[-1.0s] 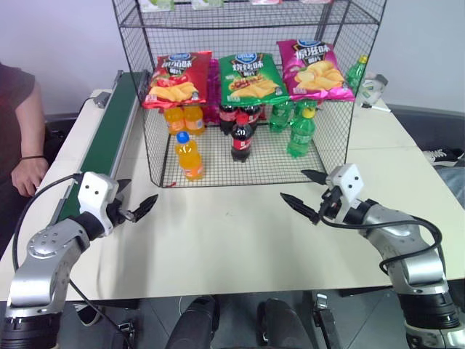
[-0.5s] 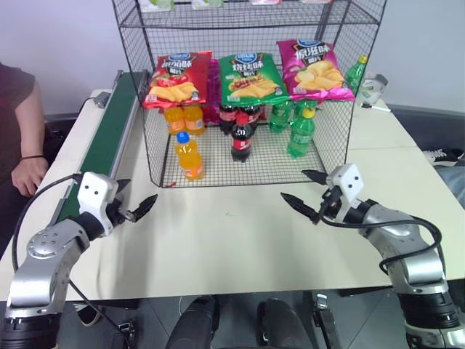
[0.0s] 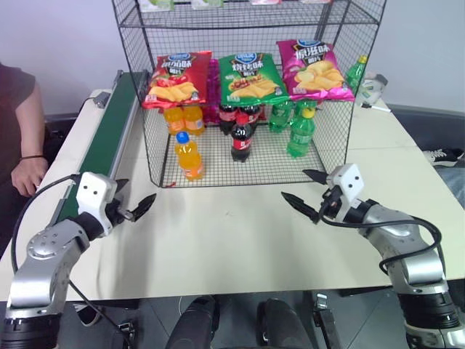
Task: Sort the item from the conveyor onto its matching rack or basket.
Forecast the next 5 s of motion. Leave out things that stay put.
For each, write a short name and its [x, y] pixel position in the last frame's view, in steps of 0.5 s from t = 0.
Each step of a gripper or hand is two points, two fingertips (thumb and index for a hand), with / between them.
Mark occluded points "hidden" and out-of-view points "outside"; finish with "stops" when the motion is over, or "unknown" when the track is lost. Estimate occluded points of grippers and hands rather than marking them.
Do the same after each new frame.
orange soda bottle with blue cap: [189, 156] [189, 156] [182, 159] [86, 87] [93, 89] [92, 107] [84, 123] [75, 142] [63, 161] [57, 172] [80, 156]
left gripper: [129, 179]/[156, 193] [123, 177]/[152, 189] [111, 173]/[142, 182] [94, 170]/[127, 174] [85, 171]/[121, 172] [72, 171]/[109, 171] [56, 171]/[94, 169] [44, 172]/[83, 167] [37, 172]/[76, 166] [38, 170]/[67, 160] [61, 153]/[91, 146]
right gripper: [281, 192]/[302, 170] [282, 188]/[303, 167] [279, 184]/[301, 162] [274, 178]/[296, 157] [256, 173]/[279, 153] [245, 172]/[268, 152] [237, 177]/[259, 156] [233, 179]/[255, 157] [230, 181]/[252, 159] [230, 182]/[251, 159] [234, 181]/[255, 157]
human hand: [16, 185]/[25, 196] [120, 142]/[140, 146] [161, 146]/[176, 149] [53, 61]/[65, 66] [69, 67]/[82, 68] [51, 112]/[68, 114] [20, 174]/[27, 185] [18, 175]/[26, 185] [18, 175]/[26, 185] outside outside

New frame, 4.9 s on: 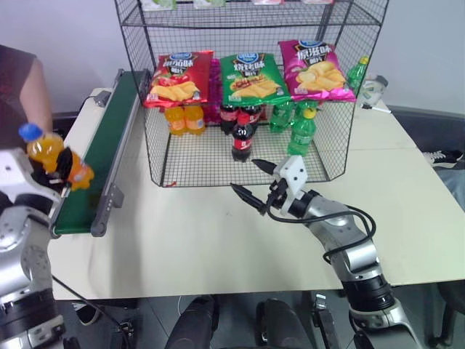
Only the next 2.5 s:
orange soda bottle with blue cap: [58, 158] [169, 150] [189, 151] [196, 151] stops
left gripper: [38, 156]/[68, 147] [155, 141]/[182, 145] [176, 142]/[199, 145] [175, 145]/[198, 150] [151, 153]/[177, 163] [129, 165]/[155, 177]
right gripper: [230, 183]/[251, 160] [251, 170]/[274, 148] [254, 175]/[277, 152] [259, 177]/[282, 153] [270, 176]/[292, 153] [289, 180]/[312, 157]

